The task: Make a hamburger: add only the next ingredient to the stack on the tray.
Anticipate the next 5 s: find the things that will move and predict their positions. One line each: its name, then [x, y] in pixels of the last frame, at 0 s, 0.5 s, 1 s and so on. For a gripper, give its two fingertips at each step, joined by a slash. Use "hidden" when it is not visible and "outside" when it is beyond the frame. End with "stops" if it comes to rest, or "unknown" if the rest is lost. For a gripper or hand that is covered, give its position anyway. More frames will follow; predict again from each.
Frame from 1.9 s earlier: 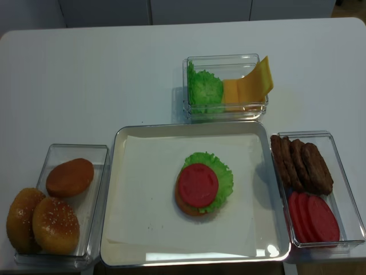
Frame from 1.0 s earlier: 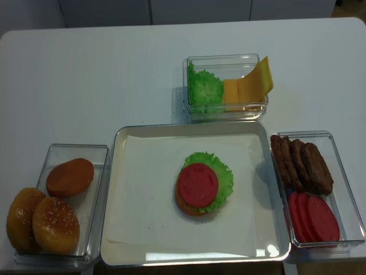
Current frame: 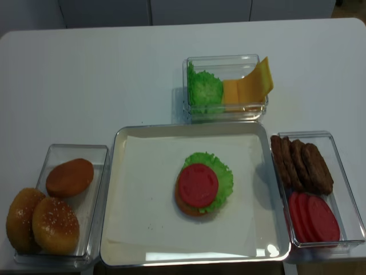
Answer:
brown meat patty: [280, 161] [280, 161] [280, 161] [280, 161] [280, 161] [281, 161] [283, 161] [285, 159] [286, 138] hidden hidden
black robot gripper: outside outside outside [279, 135]/[297, 131] [276, 142]/[293, 139] [273, 150]/[289, 148] [273, 154]/[287, 152] [277, 150]/[288, 149] [279, 128]/[292, 129] [233, 150]/[244, 145] [196, 174]/[203, 164]

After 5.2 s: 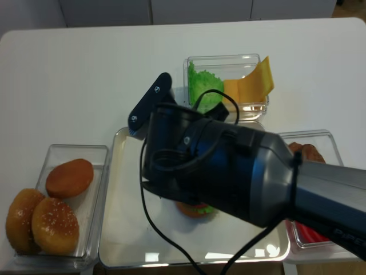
black robot gripper: [193, 175]/[200, 165] [194, 177]/[201, 167] [194, 178]/[201, 168] [194, 179]/[201, 169] [194, 179]/[201, 170] [188, 186]/[205, 161] [206, 148]/[235, 128] [261, 110]/[293, 103] [327, 113]/[359, 117] outside outside

